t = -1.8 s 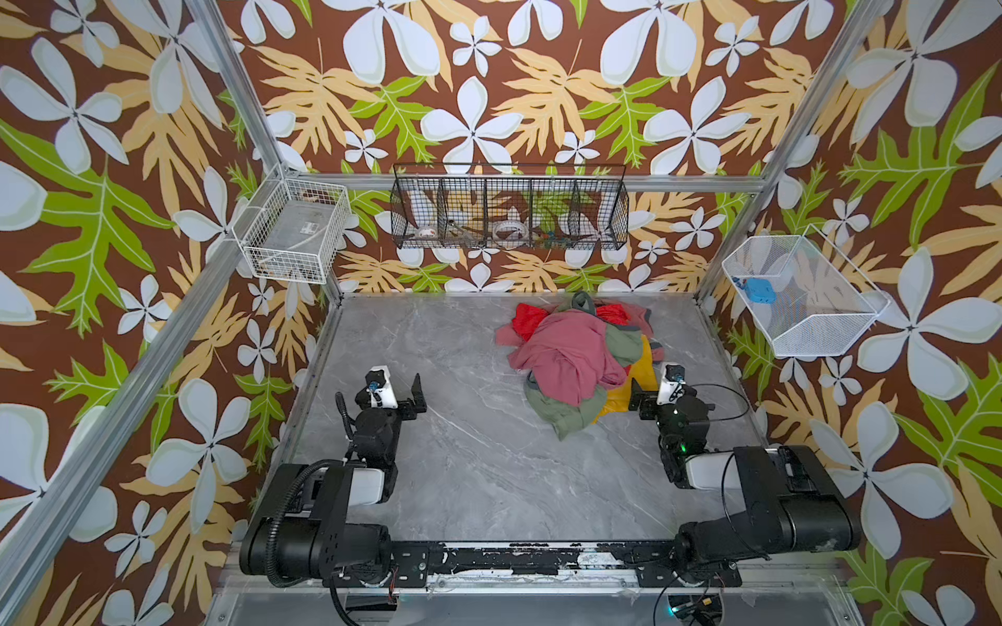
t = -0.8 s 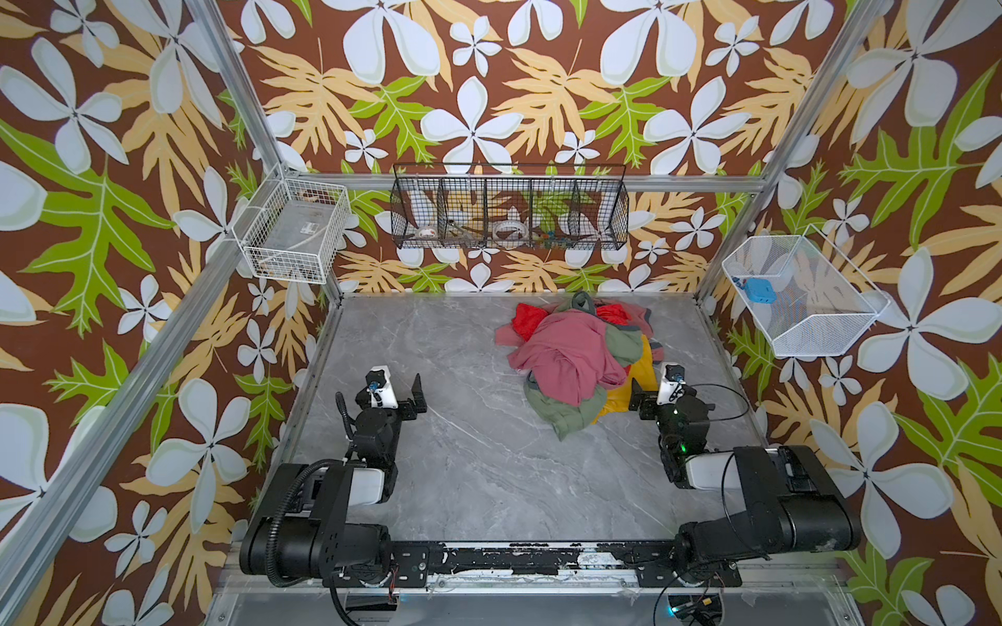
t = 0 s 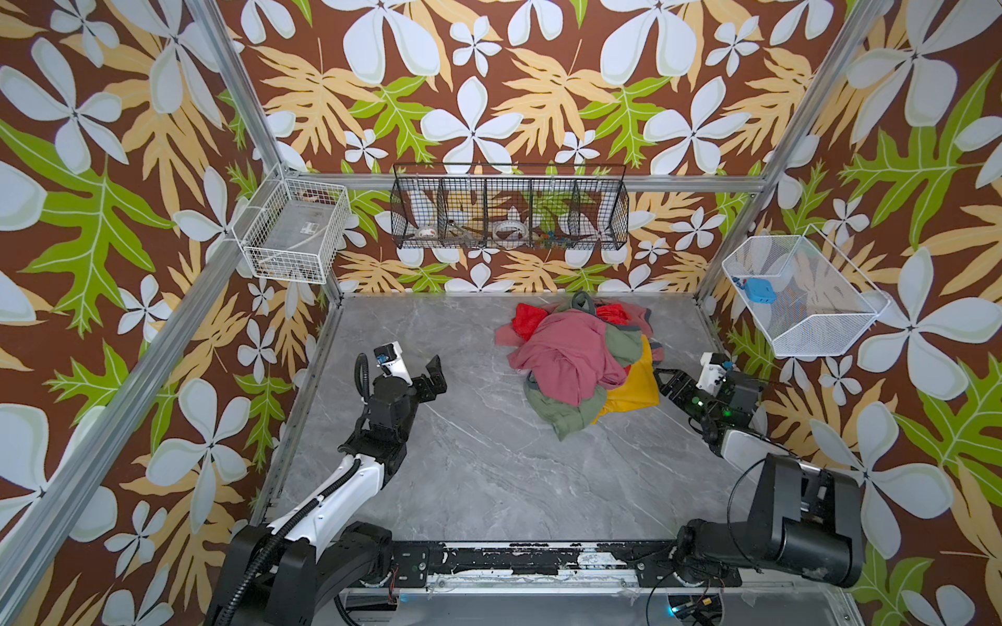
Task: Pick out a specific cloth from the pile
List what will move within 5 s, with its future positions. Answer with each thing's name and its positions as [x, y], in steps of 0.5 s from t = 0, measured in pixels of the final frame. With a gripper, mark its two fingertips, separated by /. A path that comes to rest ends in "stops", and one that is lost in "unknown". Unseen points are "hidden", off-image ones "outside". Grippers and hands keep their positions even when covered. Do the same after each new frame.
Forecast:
green cloth: [581, 372] [581, 372] [581, 372] [581, 372] [580, 372] [577, 372] [574, 368] [579, 362] [589, 355] [604, 351] [605, 358]
robot's left gripper: [399, 367]/[437, 358] [399, 373]/[436, 363] [404, 373]/[442, 364] [409, 369]/[446, 361] [410, 371]/[447, 363] [412, 376]/[448, 368] [421, 379]/[457, 373] [484, 362]/[516, 365] [537, 354]/[568, 361] [545, 346]/[576, 352] [549, 345]/[580, 350]
robot's right gripper: [655, 371]/[671, 384] [629, 367]/[636, 375] [630, 361]/[638, 370] [635, 341]/[645, 351] [621, 339]/[626, 343] [612, 346]/[613, 346] [591, 369]/[592, 369] [610, 349]/[611, 349] [631, 312]/[632, 312] [646, 293]/[647, 294] [662, 265]/[663, 266]

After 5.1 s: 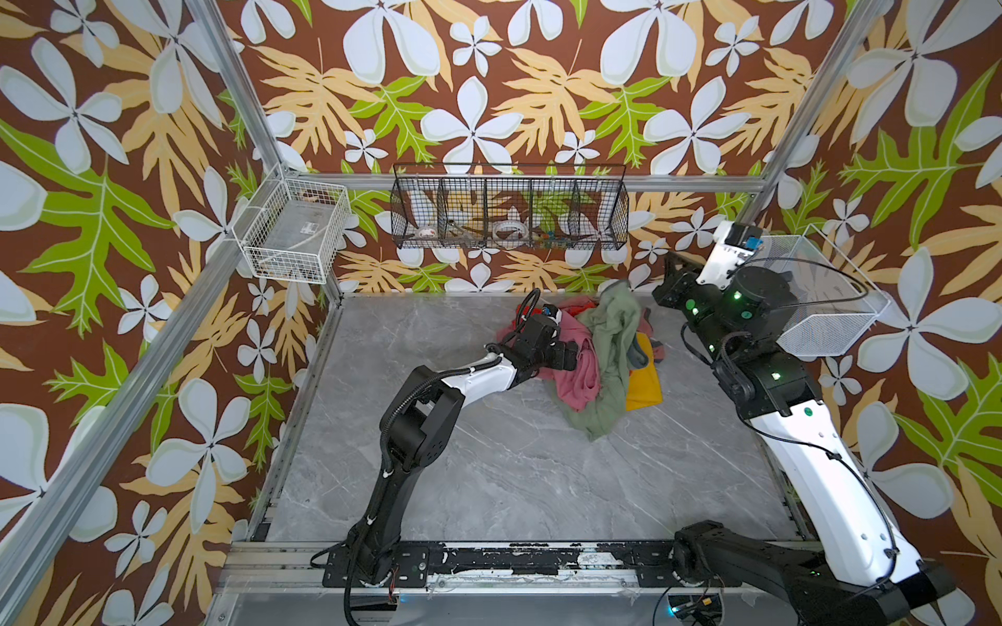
green cloth: [604, 360] [604, 376] [601, 376] [603, 371] [610, 362] [616, 334] [625, 310] [606, 303] [580, 327] [576, 334] [574, 339]
dusty pink cloth: [568, 358] [565, 365] [564, 365] [564, 363] [565, 361] [561, 361] [561, 366] [559, 372] [552, 381] stops
robot's left gripper: [547, 346]/[579, 351] [536, 346]/[569, 352] [531, 347]/[565, 353] [532, 349]/[565, 355] [528, 345]/[563, 351] [527, 344]/[562, 351] [529, 344]/[564, 351] [524, 339]/[560, 348] [505, 340]/[541, 350] [488, 336]/[527, 347] [514, 316]/[552, 333]
robot's right gripper: [667, 254]/[668, 254] [625, 311]/[643, 316] [616, 356]/[648, 365] [603, 354]/[614, 357] [619, 331]/[620, 331] [625, 293]/[626, 293] [641, 260]/[642, 261] [623, 248]/[624, 249] [598, 287]/[599, 287] [603, 291]/[604, 292] [591, 297]/[592, 297]

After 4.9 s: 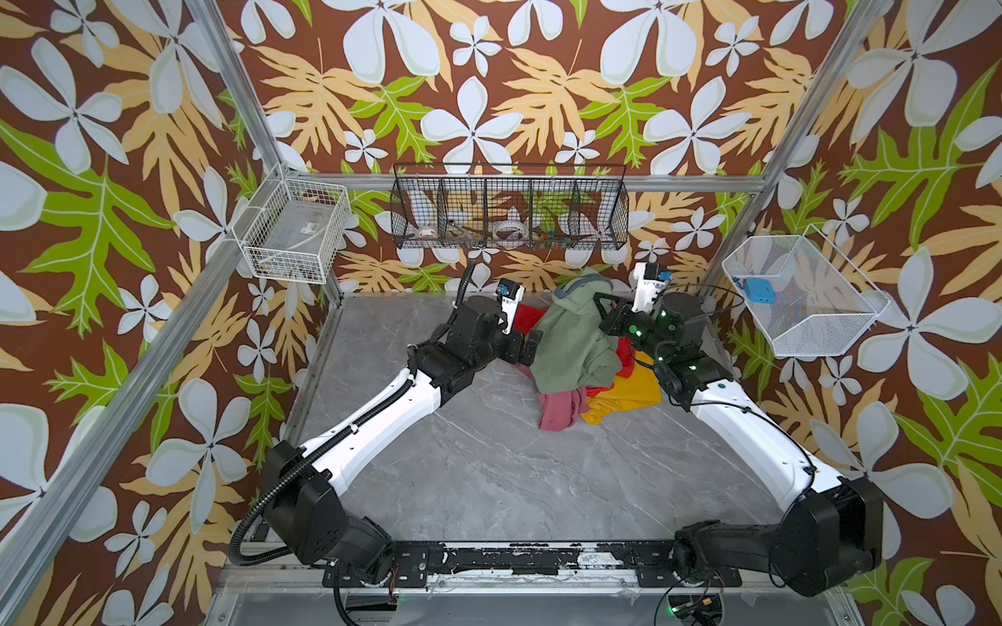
green cloth: [575, 338] [571, 343] [571, 344] [565, 338] [510, 311] [440, 329] [406, 370] [408, 389] stops
robot's left gripper: [503, 319]/[542, 335] [552, 316]/[587, 338] [565, 306]/[594, 323] [562, 295]/[565, 297] [507, 254]/[510, 255] [426, 278]/[429, 278] [392, 315]/[395, 315] [417, 344]/[420, 344] [423, 375]/[425, 374] [400, 387]/[407, 384] [375, 398]/[406, 385]
robot's right gripper: [595, 296]/[596, 296] [584, 299]/[585, 300] [584, 302]/[585, 302] [580, 304]/[593, 305] [590, 311]/[621, 313] [595, 317]/[628, 320] [596, 326]/[627, 329] [599, 329]/[629, 332] [598, 333]/[628, 336] [595, 336]/[624, 340] [593, 341]/[622, 345]

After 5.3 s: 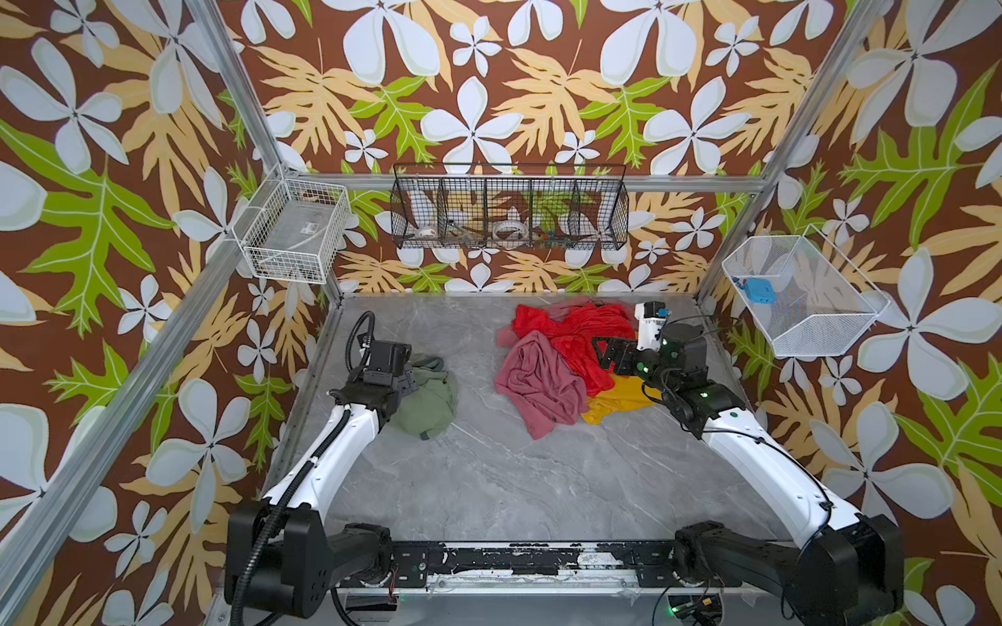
green cloth: [412, 394] [412, 394] [412, 393] [412, 381] [407, 361] [406, 336] [409, 342] stops
robot's left gripper: [365, 387]/[403, 374] [398, 397]/[437, 396] [418, 399]/[437, 400] [426, 380]/[432, 380] [404, 361]/[409, 359] [408, 331]/[413, 330] [413, 349]/[418, 348] [408, 348]/[434, 342] [395, 365]/[431, 355] [384, 383]/[422, 371] [372, 386]/[411, 372]
robot's right gripper: [592, 340]/[622, 342] [593, 340]/[623, 342] [596, 345]/[627, 347] [597, 345]/[628, 347] [596, 346]/[625, 348] [599, 354]/[629, 356] [604, 360]/[636, 362] [610, 361]/[646, 362] [630, 370]/[669, 370] [642, 390]/[683, 393] [650, 387]/[688, 391]

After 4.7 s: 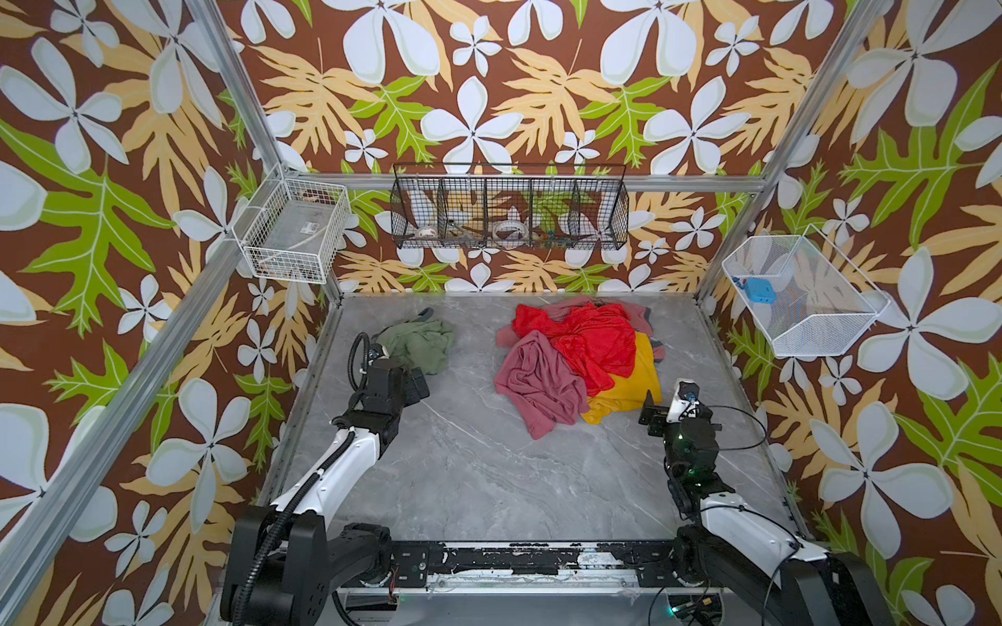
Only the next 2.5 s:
robot's left gripper: [379, 388]/[418, 375] [367, 383]/[407, 370] [360, 404]/[401, 393] [361, 387]/[401, 375] [361, 387]/[401, 376] [368, 382]/[409, 374]
robot's right gripper: [649, 392]/[690, 398] [643, 387]/[678, 390] [636, 379]/[676, 380] stops

